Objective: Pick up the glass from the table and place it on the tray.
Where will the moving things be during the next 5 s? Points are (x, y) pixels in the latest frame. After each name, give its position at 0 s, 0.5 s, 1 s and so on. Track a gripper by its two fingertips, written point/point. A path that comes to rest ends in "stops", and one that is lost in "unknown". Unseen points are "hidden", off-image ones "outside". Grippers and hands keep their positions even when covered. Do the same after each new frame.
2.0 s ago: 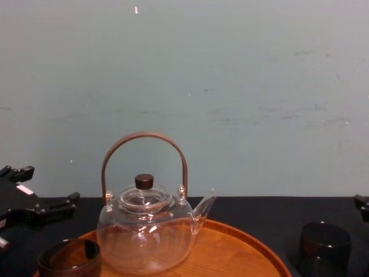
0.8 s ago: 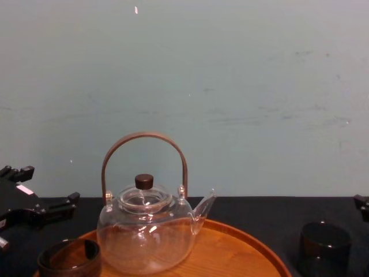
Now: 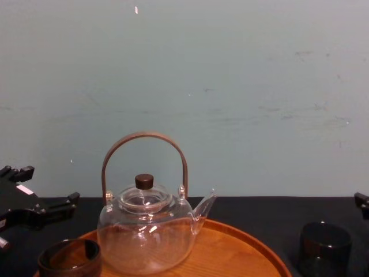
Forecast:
right gripper: (356, 199)/(368, 177) (359, 208)/(368, 186) (357, 234)/(368, 211) (357, 258)/(368, 234) (360, 276)/(368, 251) outside outside outside outside outside outside

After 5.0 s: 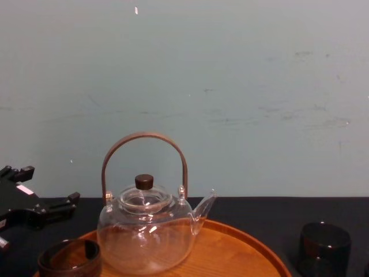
dark tinted glass: hidden hidden hidden (362, 266) (330, 261) (272, 260) (232, 267) (210, 272) (202, 275) (200, 276) (198, 276)
right gripper: outside outside outside outside (301, 270)/(341, 241) (241, 275)/(281, 240) (205, 276)/(243, 247) (184, 276)/(221, 260) (178, 276)/(214, 271) (175, 276)/(211, 276) (172, 276)/(212, 270)

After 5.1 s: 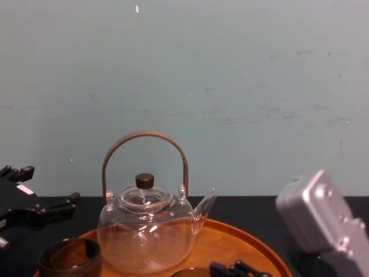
dark tinted glass: (325, 251) (325, 251) (325, 251) (325, 251) (325, 251) (325, 251) (325, 251) (324, 251) (320, 251) (316, 250) (315, 246)
right gripper: (172, 276)/(212, 269) (212, 276)/(246, 233) (277, 270)/(317, 233) (353, 257)/(368, 232) (344, 256)/(368, 232) (336, 255)/(368, 233) (327, 254)/(365, 233) (316, 252)/(354, 231) (303, 250)/(340, 230) (296, 248)/(331, 228) (296, 244)/(331, 224)

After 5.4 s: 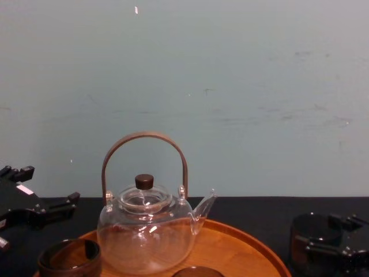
dark tinted glass: (315, 244) (295, 231) (255, 230) (243, 233) (243, 239) (243, 239) (243, 248) stops
right gripper: (296, 241)/(330, 220) (277, 229)/(310, 205) (236, 229)/(269, 204) (225, 233)/(257, 207) (225, 238)/(256, 212) (225, 238)/(256, 212) (226, 236)/(261, 208) (243, 211)/(279, 185) (287, 193)/(325, 170) (322, 209)/(358, 186) (327, 219)/(366, 195)

